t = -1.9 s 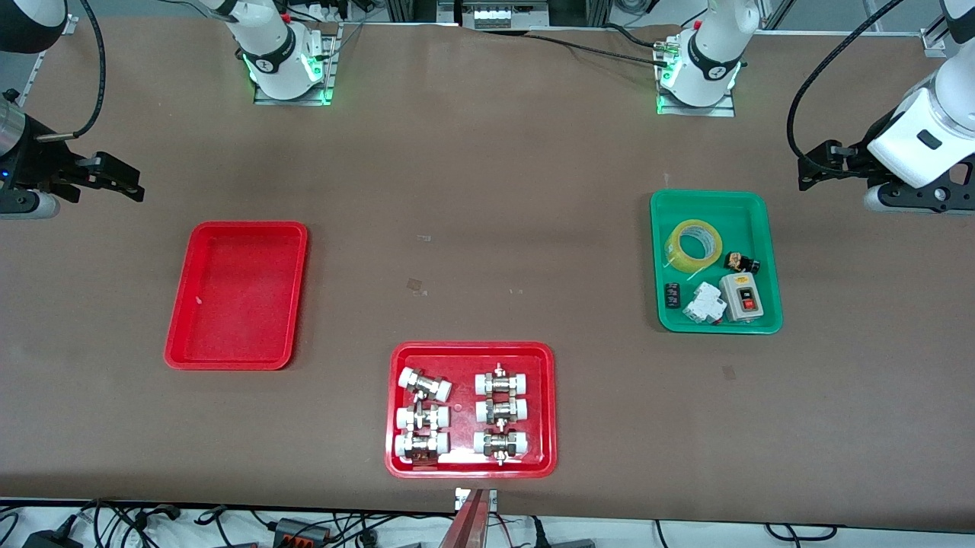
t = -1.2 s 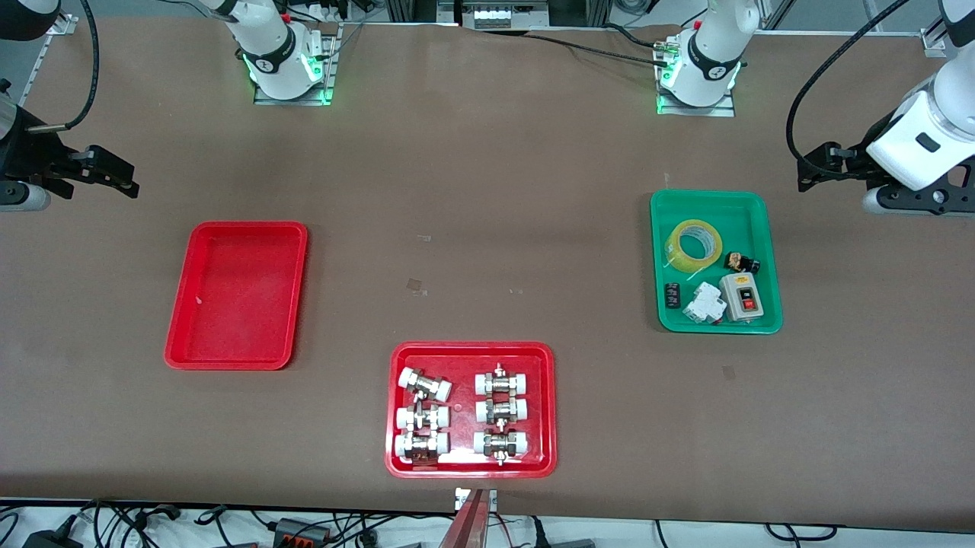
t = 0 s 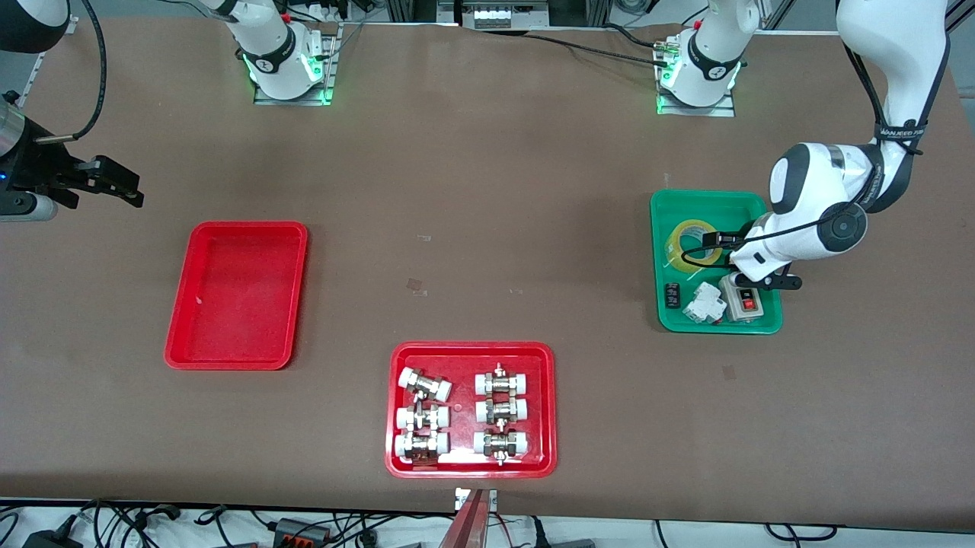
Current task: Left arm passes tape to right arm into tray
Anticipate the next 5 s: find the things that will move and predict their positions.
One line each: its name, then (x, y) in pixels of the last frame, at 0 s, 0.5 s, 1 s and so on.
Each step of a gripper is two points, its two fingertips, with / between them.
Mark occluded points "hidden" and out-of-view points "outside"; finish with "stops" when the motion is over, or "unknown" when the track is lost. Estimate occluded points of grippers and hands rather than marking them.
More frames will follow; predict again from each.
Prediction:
yellow tape roll: (693, 245) (693, 245) (694, 246) (680, 239) (637, 224) (513, 232) (432, 261) (406, 268) stops
robot's left gripper: (708, 243)/(748, 245) (702, 247)/(733, 248) (712, 247)/(721, 247) (717, 236)/(727, 237) (660, 226)/(671, 230) (536, 230)/(545, 234) (443, 261)/(452, 261) (421, 263)/(429, 263) stops
robot's right gripper: (78, 203)/(138, 202) (78, 203)/(138, 202) (78, 203)/(138, 203) (78, 203)/(138, 203) (119, 215)/(175, 211) (196, 230)/(245, 219) (292, 245)/(325, 228) (342, 282)/(368, 255) (365, 282)/(392, 252) stops

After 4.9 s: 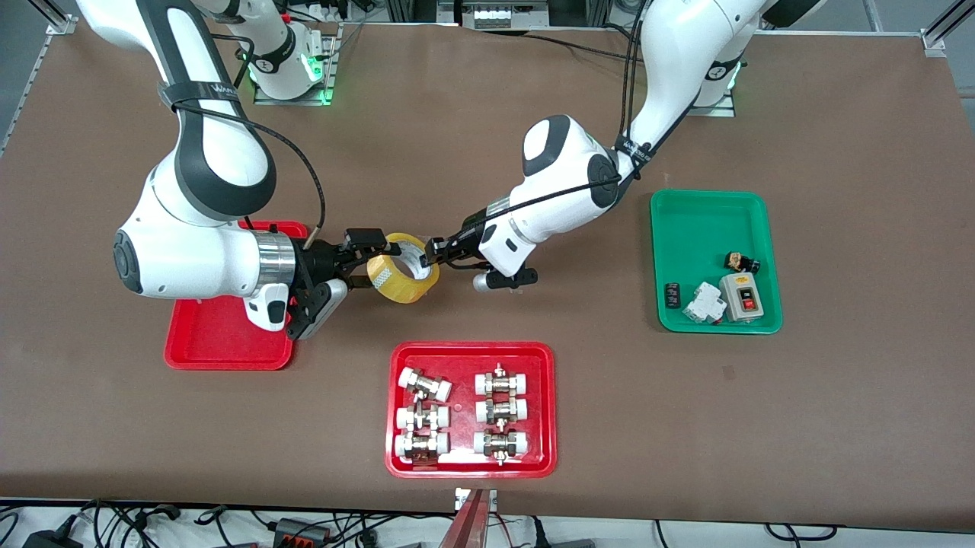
yellow tape roll: (402, 268) (402, 268) (402, 268) (397, 271) (391, 275) (345, 279) (282, 284) (243, 287) stops
robot's left gripper: (420, 263)/(428, 262) (420, 263)/(428, 262) (420, 263)/(429, 263) (429, 282)/(463, 283) (536, 260)/(577, 257) (672, 213)/(726, 214) (727, 197)/(783, 198) (742, 190)/(798, 187) (761, 196)/(819, 191) (792, 201)/(851, 192) (790, 201)/(849, 193)
robot's right gripper: (370, 281)/(397, 251) (380, 276)/(396, 259) (380, 276)/(396, 259) (381, 278)/(397, 261) (376, 280)/(392, 262) (289, 308)/(305, 297) (218, 293)/(227, 290) (224, 287)/(232, 284) (221, 286)/(234, 280) (225, 283)/(241, 274) (206, 297)/(230, 282)

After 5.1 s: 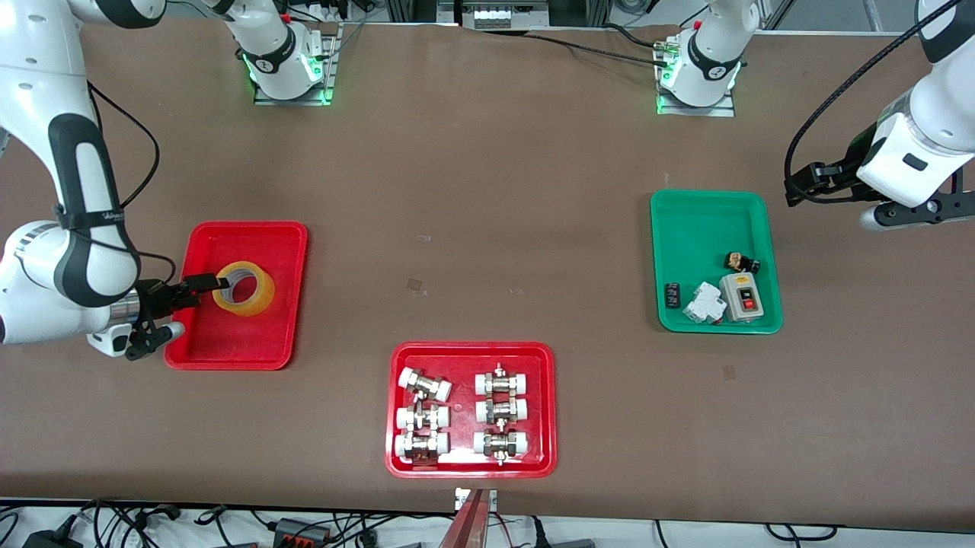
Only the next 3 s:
robot's left gripper: (790, 201)/(849, 192) (777, 185)/(839, 178) (786, 190)/(848, 187) stops
robot's right gripper: (198, 299)/(225, 283) (150, 291)/(198, 282) (105, 266)/(161, 265) (70, 263)/(131, 263) (52, 263)/(116, 263) (77, 216)/(137, 216) (78, 204)/(138, 203)

